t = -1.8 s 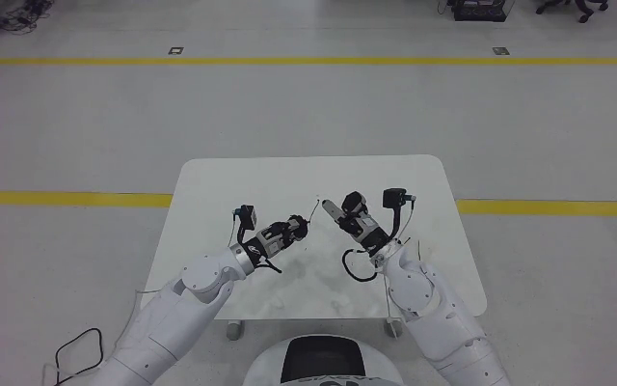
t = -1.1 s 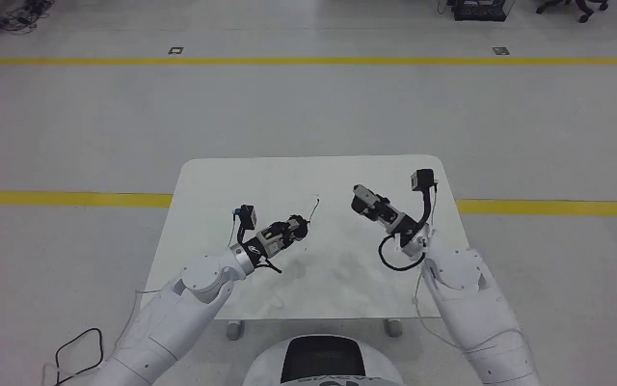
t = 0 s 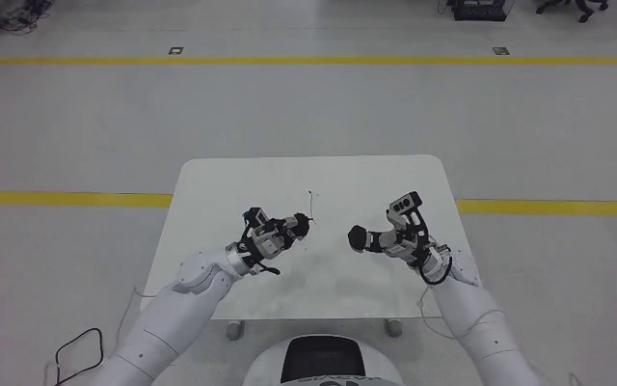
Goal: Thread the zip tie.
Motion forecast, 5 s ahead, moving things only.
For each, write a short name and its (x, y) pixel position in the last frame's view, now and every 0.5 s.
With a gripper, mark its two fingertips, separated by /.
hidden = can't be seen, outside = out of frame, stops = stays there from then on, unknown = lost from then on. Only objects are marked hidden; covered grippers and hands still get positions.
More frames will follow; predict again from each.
thin black zip tie: (311, 209) (316, 213) (321, 217) (327, 221) (324, 218) stops
robot's left gripper: (307, 218)/(306, 218) (314, 222)/(313, 222) (317, 226)/(317, 225) (324, 229)/(323, 229) stops
robot's right gripper: (391, 211)/(348, 237) (389, 209)/(344, 240) (378, 208)/(334, 247) (376, 211)/(330, 250) (377, 209)/(329, 247) (374, 212)/(327, 247) (348, 223)/(331, 237) (341, 226)/(333, 233) (336, 227)/(332, 231) (332, 226)/(330, 228) (330, 226)/(329, 227)

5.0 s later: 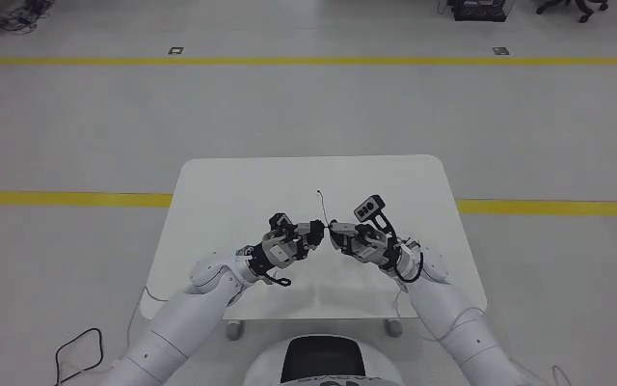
thin black zip tie: (325, 213) (325, 214) (325, 214) (326, 214) (326, 213) (326, 213) (325, 214) (328, 215) (333, 222) (333, 226) (331, 227)

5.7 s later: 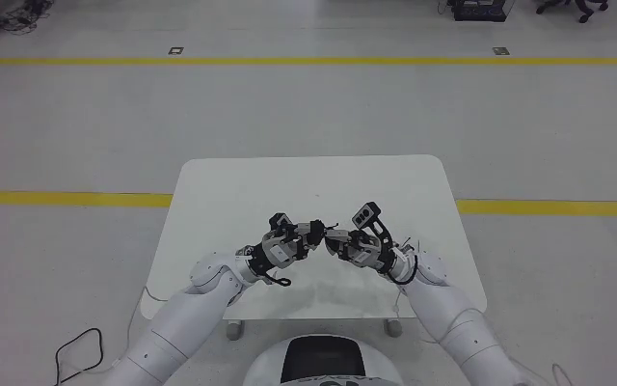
robot's right gripper: (324, 233)/(324, 234) (323, 234)/(323, 235) (319, 238)/(319, 238) (318, 239)/(318, 239) (317, 239)/(317, 240) (316, 241)/(315, 241) (316, 239)/(316, 240) (316, 240)/(316, 241) (316, 241)/(315, 241) (322, 230)/(313, 244) (353, 210)/(324, 248)

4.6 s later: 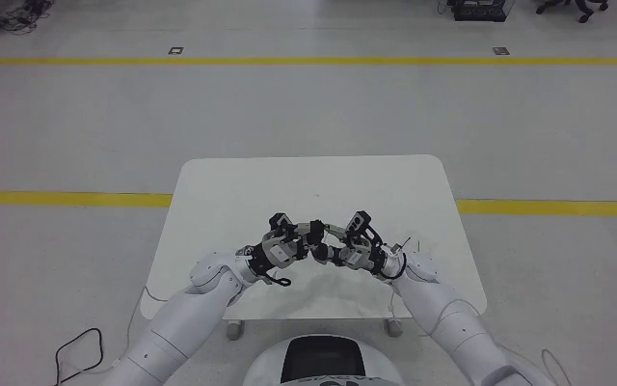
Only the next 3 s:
thin black zip tie: (323, 237) (323, 235) (323, 232) (316, 225) (309, 223) stops
robot's left gripper: (323, 226)/(323, 225) (325, 224)/(325, 224) (323, 220)/(323, 220) (313, 211)/(313, 211) (304, 209)/(304, 208) stops
robot's right gripper: (326, 225)/(312, 250) (362, 208)/(331, 245) (381, 206)/(344, 240) (392, 203)/(353, 235) stops

